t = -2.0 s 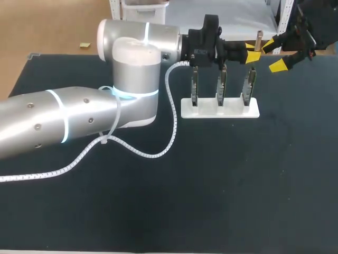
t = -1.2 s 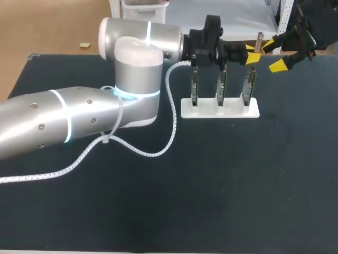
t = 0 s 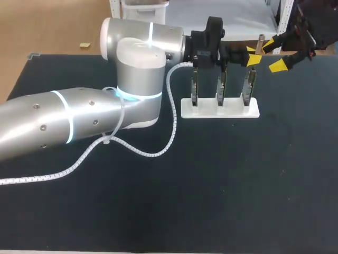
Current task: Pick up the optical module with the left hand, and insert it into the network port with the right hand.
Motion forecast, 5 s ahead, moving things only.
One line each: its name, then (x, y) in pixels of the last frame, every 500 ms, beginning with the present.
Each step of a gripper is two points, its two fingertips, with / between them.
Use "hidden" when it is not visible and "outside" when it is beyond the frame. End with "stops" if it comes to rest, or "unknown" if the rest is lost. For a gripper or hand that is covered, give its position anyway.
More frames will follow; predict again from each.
robot's left gripper: (258, 56)/(259, 58) (258, 56)/(259, 58) (258, 56)/(259, 58) (258, 56)/(259, 58) (258, 56)/(259, 58) (258, 56)/(259, 58) (258, 56)/(259, 58) (258, 54)/(260, 60) (251, 48)/(258, 66) (246, 51)/(252, 71) (244, 59)/(250, 78)
robot's right gripper: (270, 68)/(263, 51) (270, 62)/(265, 45) (272, 47)/(265, 27) (265, 49)/(257, 31) (262, 48)/(254, 30) (262, 48)/(255, 32) (258, 42)/(257, 39) stops

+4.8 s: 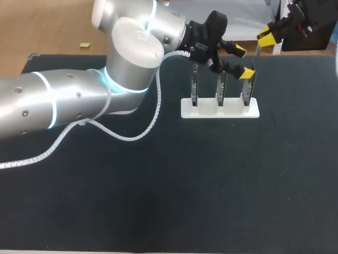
silver optical module: (259, 46) (260, 46) (260, 46) (260, 46) (260, 46) (260, 46) (260, 46) (260, 46) (261, 47) (259, 50) (257, 54)
robot's left gripper: (244, 55)/(251, 74) (243, 59)/(249, 77) (245, 61)/(250, 79) stops
robot's right gripper: (259, 43)/(258, 40) (259, 42)/(258, 40) (259, 43)/(258, 40) (260, 43)/(259, 40) (260, 43)/(259, 40) (259, 42)/(258, 40) (259, 42)/(258, 39) (259, 43)/(258, 40) (260, 43)/(259, 40) (259, 47)/(258, 44) (257, 51)/(256, 48)

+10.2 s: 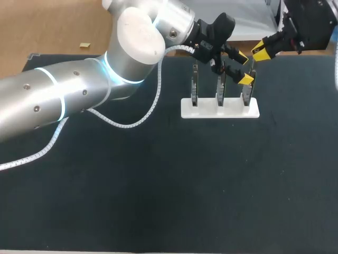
robot's right gripper: (254, 57)/(253, 54) (254, 58)/(253, 55) (253, 59)/(252, 56) (253, 60)/(252, 57) (253, 62)/(252, 57) (257, 60)/(253, 43) (263, 51)/(259, 34) (260, 46)/(259, 43) (256, 47)/(256, 47) (254, 49)/(254, 49) (253, 54)/(253, 53)

